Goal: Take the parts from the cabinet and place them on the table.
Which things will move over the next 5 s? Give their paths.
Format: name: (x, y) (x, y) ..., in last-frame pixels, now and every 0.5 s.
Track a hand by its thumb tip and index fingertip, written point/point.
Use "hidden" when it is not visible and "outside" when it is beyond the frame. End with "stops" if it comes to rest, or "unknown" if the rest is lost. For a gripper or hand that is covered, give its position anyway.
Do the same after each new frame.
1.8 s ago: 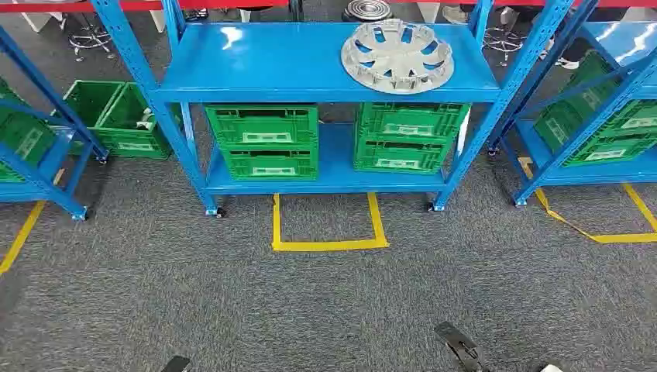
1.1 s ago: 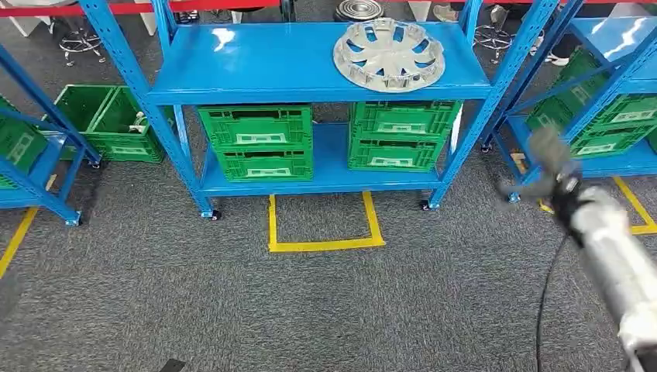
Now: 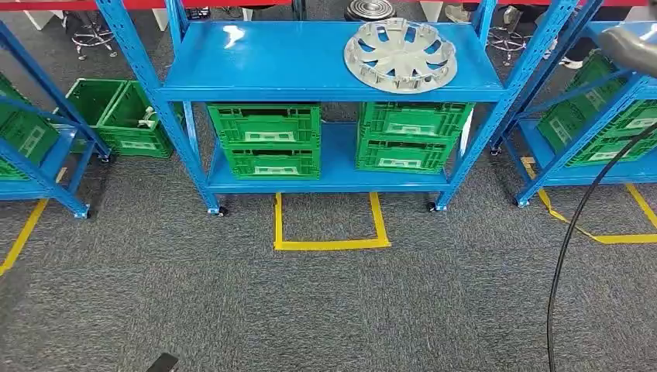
silver wheel hubcap: (400, 56) (398, 56) (397, 56) (396, 56) (393, 57) (399, 66) (407, 80) (397, 86) (406, 90) (414, 94) (415, 94)
right robot hand: (598, 36)/(645, 0) (618, 31)/(655, 0) (624, 21)/(655, 0) (629, 10)/(655, 0) (636, 7)/(655, 0) outside outside (620, 5)/(655, 0) (612, 7)/(651, 0) (598, 8)/(642, 0) (593, 5)/(637, 0)

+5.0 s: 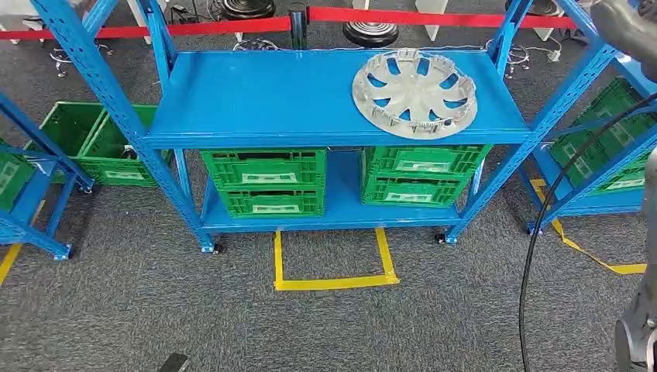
silver wheel hubcap: (415, 94) (419, 97) (421, 104) (424, 111) (428, 119) (435, 127) (450, 137) (454, 144) (462, 153) (458, 159) (454, 165)
right robot hand: (593, 5)/(637, 0) (598, 5)/(639, 0) (593, 3)/(635, 0) (588, 0)/(631, 0) (580, 0)/(624, 0) (581, 2)/(625, 0) (608, 8)/(648, 0) (589, 8)/(632, 0) outside outside (592, 2)/(637, 0)

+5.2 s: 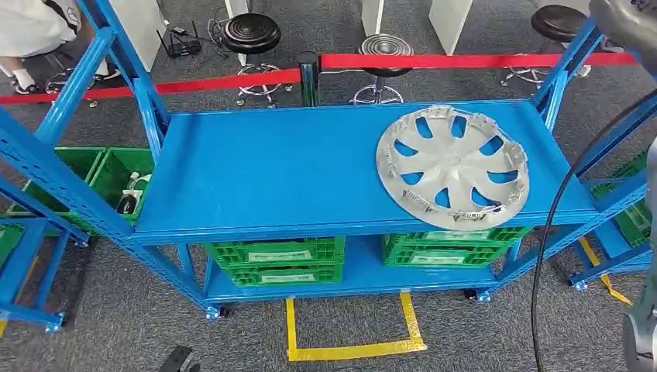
silver wheel hubcap: (453, 168) (460, 172) (467, 176) (471, 179) stops
right robot hand: (592, 2)/(637, 0) (581, 25)/(627, 0) (569, 49)/(617, 0) (577, 68)/(587, 8) (547, 85)/(525, 23) (507, 102)/(494, 19) (482, 113)/(470, 32) (463, 159)/(438, 88) (452, 197)/(418, 134) (476, 199)/(442, 139) (502, 206)/(470, 149)
left robot hand: (198, 365)/(182, 363) outside outside outside (201, 368)/(185, 364) (198, 367)/(183, 361) (191, 363)/(176, 357) (193, 350)/(175, 346) (195, 340)/(173, 338) stops

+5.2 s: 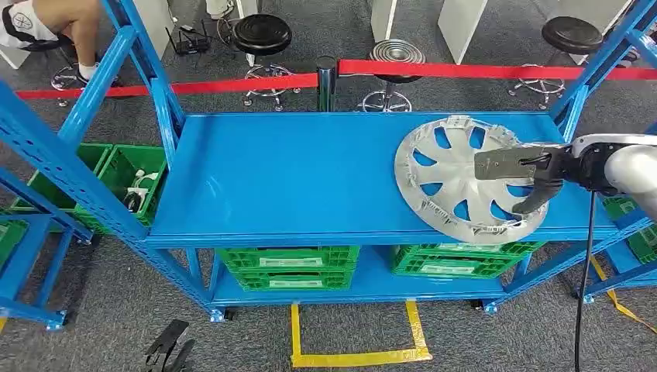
right robot hand: (513, 210)/(483, 154) (526, 240)/(497, 186) (519, 241)/(491, 182) (504, 225)/(475, 170) (478, 231)/(444, 179) (473, 243)/(437, 192) (479, 250)/(447, 198) (485, 252)/(455, 201) (495, 255)/(465, 203) stops
left robot hand: (192, 340)/(170, 339) (195, 339)/(172, 338) (196, 336)/(174, 336) (196, 336)/(174, 336) (200, 334)/(178, 332) (202, 333)/(180, 331) (203, 334)/(182, 332) (204, 335)/(183, 333) stops

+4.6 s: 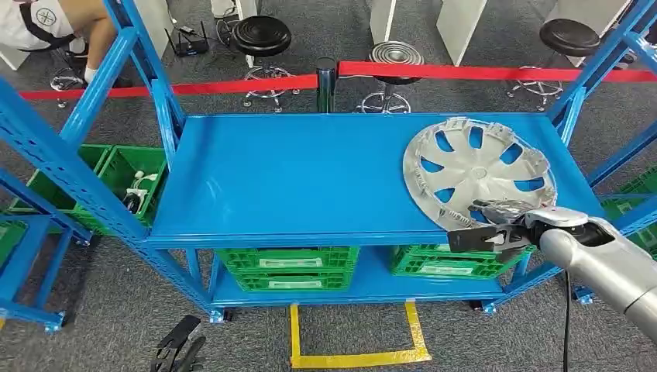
silver wheel hubcap: (479, 181) (476, 180) (476, 180) (479, 182) (481, 184) (483, 185) (494, 189) (497, 188) (500, 168) (481, 152) (470, 151)
right robot hand: (498, 259)/(470, 207) (494, 257)/(465, 204) (489, 258)/(462, 206) (492, 261)/(465, 208) (495, 263)/(468, 211) (490, 263)/(466, 215) (491, 255)/(471, 219) (492, 253)/(472, 218) (487, 214)/(465, 178) (492, 161)/(468, 118) (505, 134)/(482, 78)

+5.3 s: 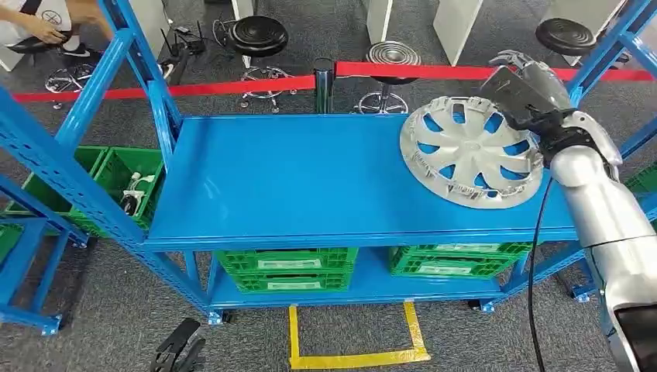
right robot hand: (510, 124)/(491, 61) (501, 125)/(479, 70) (498, 129)/(478, 71) (504, 169)/(480, 113) (516, 234)/(486, 182) (505, 244)/(475, 193) (488, 240)/(461, 190) (475, 233)/(450, 184) (478, 218)/(454, 168) (486, 227)/(463, 177) (499, 221)/(476, 172)

